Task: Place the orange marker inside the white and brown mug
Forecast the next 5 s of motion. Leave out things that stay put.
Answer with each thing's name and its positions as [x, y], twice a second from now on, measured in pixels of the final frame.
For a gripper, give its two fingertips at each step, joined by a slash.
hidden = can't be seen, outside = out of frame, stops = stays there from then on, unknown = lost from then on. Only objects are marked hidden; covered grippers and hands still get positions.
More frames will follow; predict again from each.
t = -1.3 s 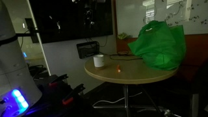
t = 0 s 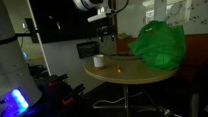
orange marker: [119, 68] [119, 68] [119, 68] [119, 68] [119, 68] [119, 68] [117, 66] [113, 57] [106, 53] [100, 51] [98, 52]
gripper: [113, 41]/[103, 42] [117, 48]/[107, 49] [119, 51]/[109, 52] [121, 60]/[111, 61] [124, 65]/[114, 66] [121, 67]/[117, 67] [118, 65]/[116, 65] [113, 55]/[111, 55] [107, 48]/[105, 48] [100, 48]/[98, 48] [97, 48]/[95, 48]

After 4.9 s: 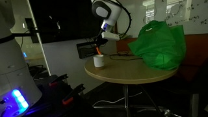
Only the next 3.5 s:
gripper: [98, 48]/[96, 47] [95, 49]/[93, 49] [95, 50]/[93, 49] [95, 50]/[93, 50] [95, 50]/[93, 50] [95, 48]/[94, 48] [95, 50]/[94, 50] [98, 51]/[95, 52]

